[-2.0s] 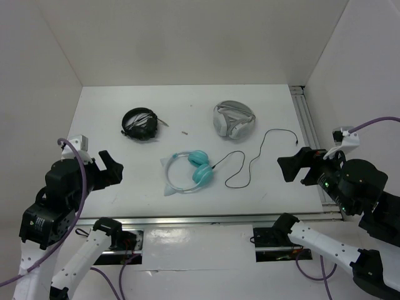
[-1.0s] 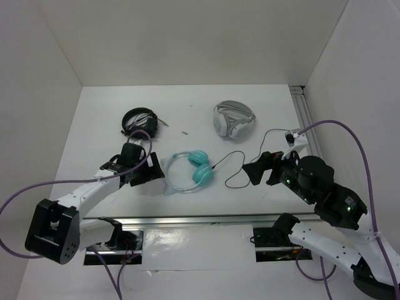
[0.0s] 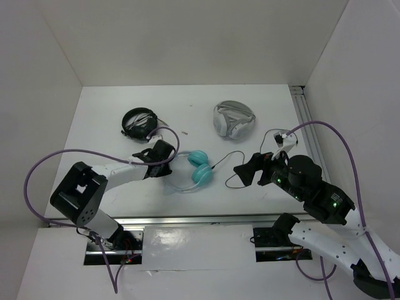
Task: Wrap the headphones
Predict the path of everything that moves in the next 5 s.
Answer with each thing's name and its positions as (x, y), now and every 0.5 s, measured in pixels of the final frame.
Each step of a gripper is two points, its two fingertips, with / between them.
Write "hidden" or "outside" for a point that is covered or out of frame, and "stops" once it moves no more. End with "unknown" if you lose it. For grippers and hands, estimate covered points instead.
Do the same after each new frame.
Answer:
teal cat-ear headphones with black cable: (189, 171) (187, 170) (177, 163) (165, 153) (158, 154) (155, 149) (156, 151) (157, 152) (166, 160) (184, 183) (185, 184)
robot's left gripper: (162, 172)/(168, 171) (161, 176)/(162, 176) (148, 161)/(149, 161) (130, 152)/(131, 152) (124, 151)/(125, 151) (119, 149)/(120, 148) (120, 149)/(121, 149) (120, 149)/(121, 149) (137, 154)/(138, 154) (164, 168)/(165, 168) (166, 169)/(166, 169)
robot's right gripper: (234, 167)/(253, 162) (236, 166)/(254, 161) (231, 165)/(248, 155) (210, 159)/(226, 148) (207, 170)/(214, 164) (214, 171)/(217, 169) (208, 179)/(215, 174) (210, 174)/(210, 174) (226, 144)/(226, 144) (219, 157)/(219, 157) (223, 157)/(223, 157)

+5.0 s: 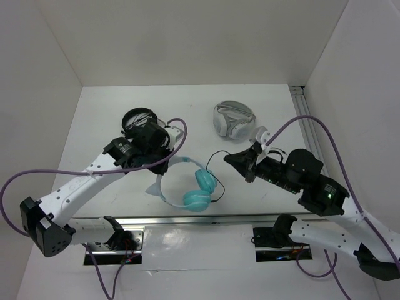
teal cat-ear headphones with black cable: (185, 184) (187, 187) (189, 195) (188, 197) (184, 182) (183, 177) (178, 165) (179, 159) (193, 178) (198, 193) (192, 204)
robot's left gripper: (166, 169)/(166, 169) (169, 168)/(170, 168) (176, 177)/(176, 177) (172, 174)/(173, 175) (165, 161)/(165, 161) (160, 156)/(161, 157) (149, 154)/(150, 154) (148, 152)/(149, 152) (174, 166)/(174, 166) (183, 179)/(183, 179) (177, 179)/(177, 180)
robot's right gripper: (223, 157)/(223, 157) (204, 163)/(204, 163) (206, 156)/(206, 156) (203, 158)/(203, 158) (203, 160)/(203, 160) (199, 158)/(199, 158) (214, 140)/(214, 140) (210, 147)/(210, 147) (207, 153)/(207, 153) (208, 156)/(208, 156) (202, 154)/(202, 154)

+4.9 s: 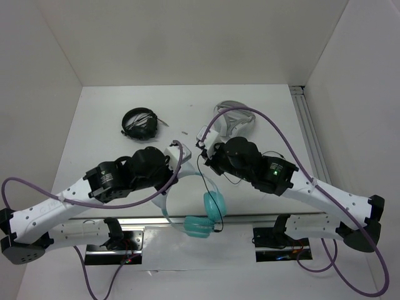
teal cat-ear headphones with black cable: (192, 202) (193, 211) (192, 212) (192, 214) (187, 205) (182, 195) (184, 185) (182, 172) (175, 144) (166, 121) (160, 108)
robot's left gripper: (177, 179)/(177, 180) (180, 185)/(180, 186) (180, 186)/(181, 187) (183, 189)/(183, 189) (173, 177)/(173, 178) (165, 169)/(165, 169) (162, 160)/(163, 161) (156, 153)/(156, 153) (140, 132)/(141, 132) (128, 120)/(129, 120) (120, 110)/(121, 110)
robot's right gripper: (203, 156)/(203, 156) (200, 154)/(200, 154) (200, 151)/(200, 151) (196, 155)/(196, 155) (192, 162)/(192, 162) (192, 162)/(192, 162) (183, 166)/(186, 160) (179, 168)/(183, 161) (178, 178)/(180, 173) (178, 189)/(180, 184) (181, 196)/(181, 196)

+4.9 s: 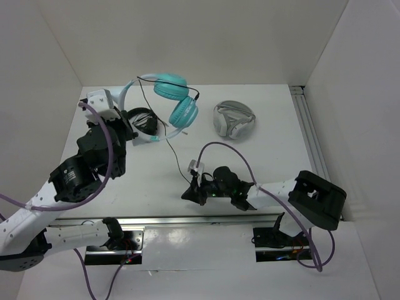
teal cat-ear headphones with black cable: (160, 107) (158, 109) (163, 124) (171, 167) (184, 187) (182, 191) (179, 169) (181, 153) (181, 148) stops
robot's left gripper: (122, 111)/(123, 110) (121, 111)/(122, 111) (134, 122)/(134, 122) (151, 156)/(151, 156) (166, 174)/(167, 174) (162, 173)/(162, 173) (151, 155)/(152, 155) (149, 145)/(150, 145) (149, 141)/(150, 142) stops
robot's right gripper: (181, 196)/(181, 196) (176, 208)/(176, 208) (178, 191)/(178, 191) (194, 157)/(194, 157) (212, 127)/(212, 127) (206, 127)/(206, 127) (192, 145)/(192, 145) (176, 167)/(176, 166) (171, 176)/(173, 172) (169, 175)/(175, 168) (174, 177)/(184, 167)

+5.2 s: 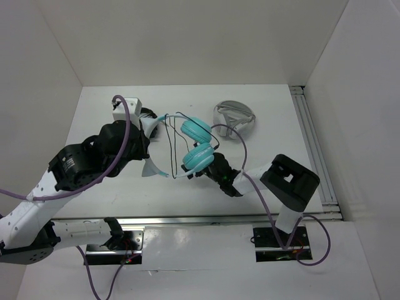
teal cat-ear headphones with black cable: (179, 146) (177, 146) (162, 130) (159, 139) (175, 167) (184, 186) (189, 199) (191, 197) (192, 196) (192, 198) (189, 194)
robot's left gripper: (147, 140)/(148, 140) (145, 140)/(146, 140) (126, 129)/(127, 129) (125, 138)/(126, 138) (155, 157)/(155, 158) (171, 177)/(171, 178) (173, 181)/(174, 182) (174, 181)/(175, 182) (175, 178)/(175, 178) (175, 182)/(176, 182) (171, 178)/(171, 179)
robot's right gripper: (181, 165)/(194, 157) (182, 159)/(182, 159) (171, 185)/(171, 185) (161, 201)/(161, 201) (172, 192)/(172, 192) (185, 189)/(186, 189) (197, 179)/(198, 178) (196, 177)/(198, 173) (199, 174)/(201, 169) (200, 168)/(202, 163) (200, 164)/(202, 160)

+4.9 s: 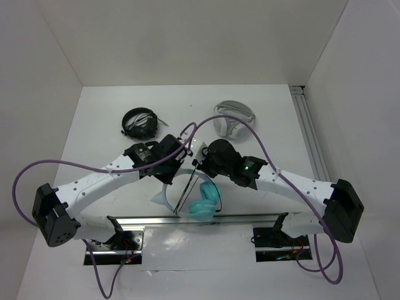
teal cat-ear headphones with black cable: (189, 195) (189, 191) (190, 186) (192, 188) (191, 182) (188, 166) (187, 124) stops
robot's left gripper: (170, 179)/(171, 180) (171, 177)/(172, 177) (167, 169)/(168, 170) (174, 172)/(174, 173) (172, 170)/(172, 171) (164, 156)/(165, 157) (166, 119)/(166, 119) (163, 117)/(164, 117) (164, 118)/(173, 118) (157, 104)/(176, 103) (130, 134)/(153, 132)
robot's right gripper: (200, 166)/(203, 162) (197, 162)/(201, 157) (200, 160)/(205, 153) (204, 158)/(211, 150) (216, 148)/(229, 139) (227, 117)/(251, 113) (232, 127)/(256, 122) (230, 132)/(254, 125) (228, 133)/(251, 126) (225, 135)/(248, 127) (238, 135)/(263, 129)

